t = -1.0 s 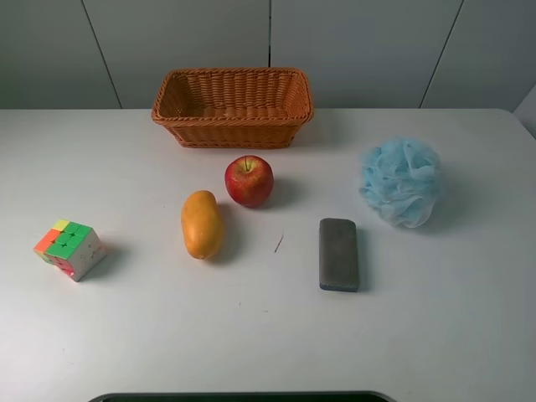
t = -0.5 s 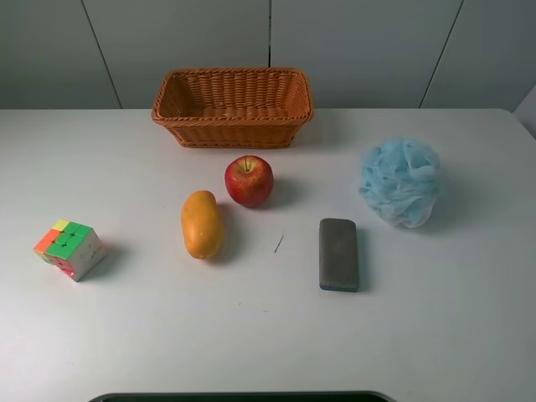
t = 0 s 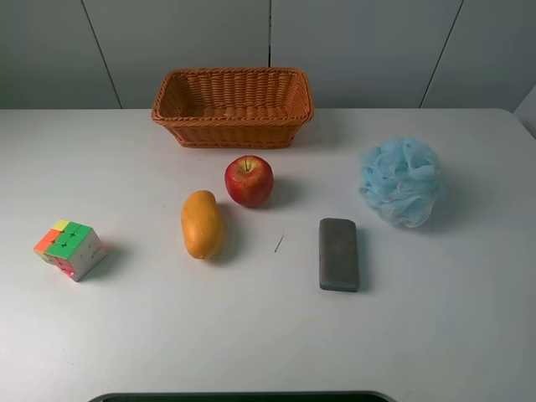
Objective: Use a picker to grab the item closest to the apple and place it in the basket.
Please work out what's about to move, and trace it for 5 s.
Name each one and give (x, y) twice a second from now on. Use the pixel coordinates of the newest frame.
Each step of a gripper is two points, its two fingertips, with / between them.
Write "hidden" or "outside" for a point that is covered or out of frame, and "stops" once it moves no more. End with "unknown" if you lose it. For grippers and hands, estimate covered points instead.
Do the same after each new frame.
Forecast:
yellow-orange mango: (202, 224) (202, 224) (202, 224) (202, 224) (202, 224) (200, 224) (195, 213) (186, 191) (178, 168) (169, 110) (179, 66)
black robot gripper: outside outside (13, 150)/(86, 150) (126, 212)/(187, 206) (150, 229)/(207, 220) (166, 236)/(220, 227) (169, 226)/(221, 220) (161, 201)/(215, 196) (153, 175)/(209, 172) (144, 114)/(201, 115) (157, 68)/(208, 72)

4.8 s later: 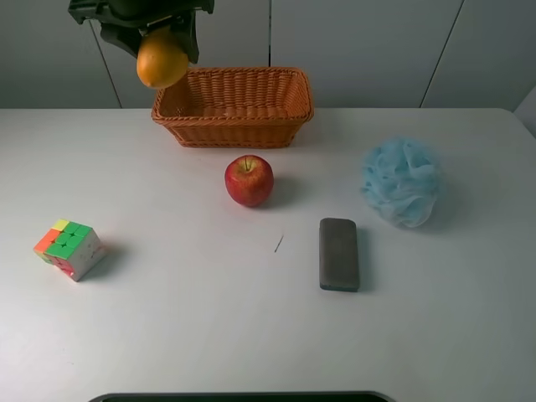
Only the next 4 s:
yellow-orange mango: (164, 55) (195, 79) (220, 98) (229, 105) stops
black robot gripper: (140, 59)/(196, 63) (176, 78)/(220, 81) (204, 94)/(240, 96) (208, 97)/(247, 97) (154, 16)/(205, 17) outside outside outside outside

